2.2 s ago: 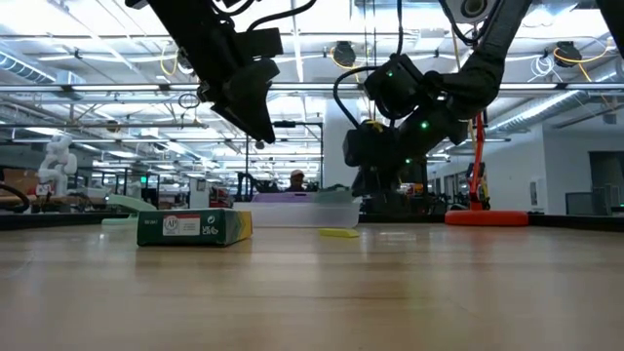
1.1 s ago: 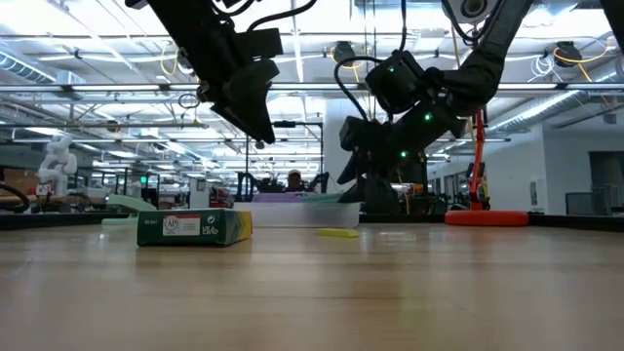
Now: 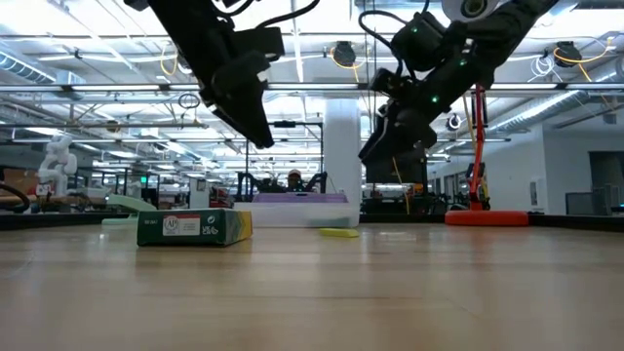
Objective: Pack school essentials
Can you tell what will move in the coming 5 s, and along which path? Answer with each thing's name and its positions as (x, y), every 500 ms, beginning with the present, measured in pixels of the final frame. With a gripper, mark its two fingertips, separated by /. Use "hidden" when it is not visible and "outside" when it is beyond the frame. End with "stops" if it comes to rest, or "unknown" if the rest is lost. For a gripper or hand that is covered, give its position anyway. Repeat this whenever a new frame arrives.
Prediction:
yellow eraser: (338, 232) (338, 232) (338, 232) (338, 232) (338, 232) (338, 232) (338, 232) (337, 233) (337, 232) (336, 184) (335, 144)
robot's left gripper: (263, 145)/(270, 146) (255, 139)/(267, 135) (221, 156)/(246, 150) (223, 169)/(267, 164) (233, 165)/(274, 164) (235, 162)/(272, 166) (234, 157)/(271, 161) (241, 155)/(278, 156) (241, 155)/(279, 156) (241, 154)/(277, 156) (252, 150)/(290, 147)
robot's right gripper: (371, 157)/(368, 152) (374, 157)/(372, 158) (376, 154)/(373, 155) (392, 161)/(392, 161) (370, 173)/(372, 174) (348, 209)/(354, 206) (348, 209)/(356, 206) (349, 231)/(354, 228) (349, 228)/(351, 226) (343, 175)/(346, 173) (340, 140)/(341, 138)

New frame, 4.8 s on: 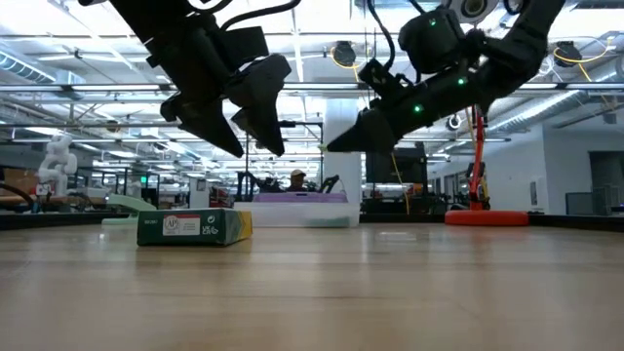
yellow eraser: (335, 147) (335, 138) (332, 156) (331, 175) (331, 184) hidden hidden hidden hidden hidden hidden
robot's left gripper: (243, 154)/(281, 153) (257, 148)/(295, 144) (263, 146)/(301, 141) (266, 144)/(304, 139) (266, 144)/(304, 138) (267, 143)/(306, 137) (264, 147)/(302, 143) (235, 173)/(278, 162) (180, 195)/(236, 179) (172, 192)/(229, 176) (160, 186)/(206, 169)
robot's right gripper: (340, 144)/(343, 142) (341, 137)/(343, 136) (333, 151)/(334, 150) (338, 172)/(339, 170) (341, 178)/(342, 176) (343, 179)/(344, 176) (342, 147)/(343, 147) (380, 107)/(380, 109) (399, 98)/(399, 99) stops

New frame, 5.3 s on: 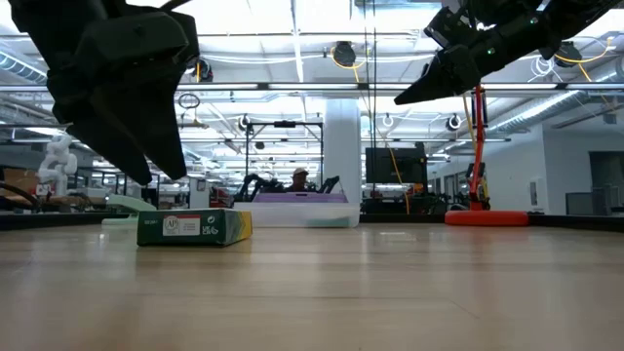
green and yellow crayon box: (194, 227) (194, 227) (194, 227) (194, 227) (191, 227) (189, 227) (186, 227) (167, 228) stops
robot's left gripper: (149, 180)/(181, 175) (167, 169)/(197, 159) (186, 168)/(230, 148) (168, 199)/(225, 188) (167, 206)/(233, 193) (177, 215)/(245, 200) (164, 223)/(237, 208) (138, 191)/(210, 186) (143, 187)/(217, 181) (141, 190)/(215, 183) (146, 206)/(222, 197)

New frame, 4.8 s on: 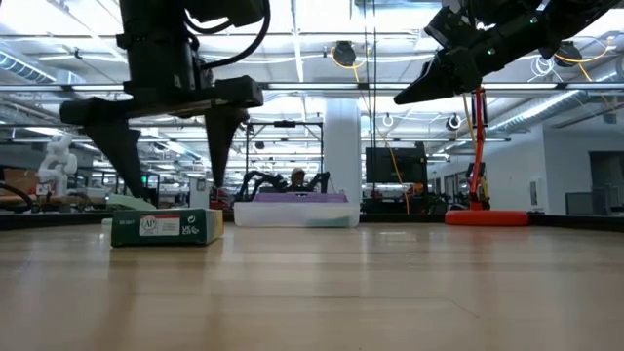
green and yellow crayon box: (167, 228) (166, 228) (165, 228) (165, 228) (165, 228) (165, 228) (165, 228) (165, 228) (165, 228) (177, 228) (208, 227)
robot's left gripper: (138, 195)/(214, 188) (138, 217)/(218, 212) (132, 216)/(214, 211) (145, 191)/(203, 182) (186, 180)/(213, 185) (171, 176)/(212, 174) (163, 166)/(164, 165) (138, 182)/(152, 175) (115, 190)/(164, 179) (111, 211)/(145, 214) (146, 237)/(151, 257)
robot's right gripper: (401, 98)/(400, 99) (401, 98)/(400, 99) (401, 98)/(400, 98) (379, 88)/(375, 93) (356, 98)/(352, 104) (349, 104)/(343, 117) (340, 119)/(334, 132) (341, 120)/(335, 131) stops

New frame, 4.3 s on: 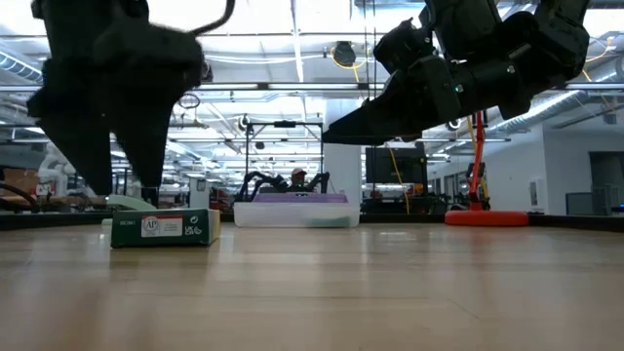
green and yellow crayon box: (165, 228) (196, 227) (227, 227) (246, 226) (246, 226) (243, 226) (241, 226) (238, 227) stops
robot's left gripper: (109, 191)/(155, 185) (121, 237)/(132, 257) (226, 229)/(234, 239) (221, 167)/(219, 175) (224, 207)/(225, 209) (227, 195)/(227, 195) (228, 211)/(228, 211) (222, 212)/(222, 212) (225, 208)/(225, 208) (228, 152)/(228, 152) (220, 146)/(220, 146)
robot's right gripper: (343, 123)/(335, 133) (342, 122)/(335, 132) (344, 127)/(336, 135) (345, 138)/(339, 143) (347, 141)/(341, 145) (346, 141)/(340, 145) (346, 140)/(340, 145) (346, 140)/(340, 145) (348, 132)/(338, 142) (301, 173)/(293, 176) (299, 182)/(292, 185)

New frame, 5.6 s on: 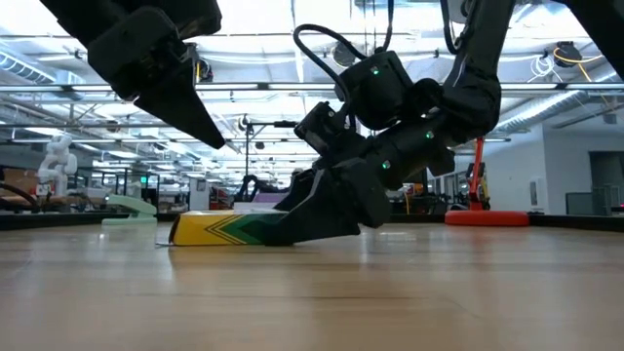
green and yellow crayon box: (233, 228) (227, 228) (226, 228) (240, 211) (254, 193) (259, 189) (262, 192) (263, 193) (262, 192) (258, 190) (253, 186)
robot's left gripper: (223, 144)/(223, 144) (223, 143)/(224, 143) (223, 143)/(224, 143) (221, 141)/(221, 141) (197, 125)/(197, 125) (215, 124)/(216, 123) (201, 169)/(205, 165) (225, 185)/(239, 187) (227, 195)/(227, 194) (225, 148)/(232, 164) (244, 138)/(262, 174)
robot's right gripper: (286, 223)/(278, 217) (289, 229)/(280, 221) (290, 230)/(281, 222) (291, 206)/(283, 203) (295, 153)/(286, 159) (302, 154)/(291, 160) (305, 159)/(293, 163) (304, 158)/(293, 162) (304, 158)/(293, 162) (298, 156)/(295, 165) (284, 138)/(296, 165)

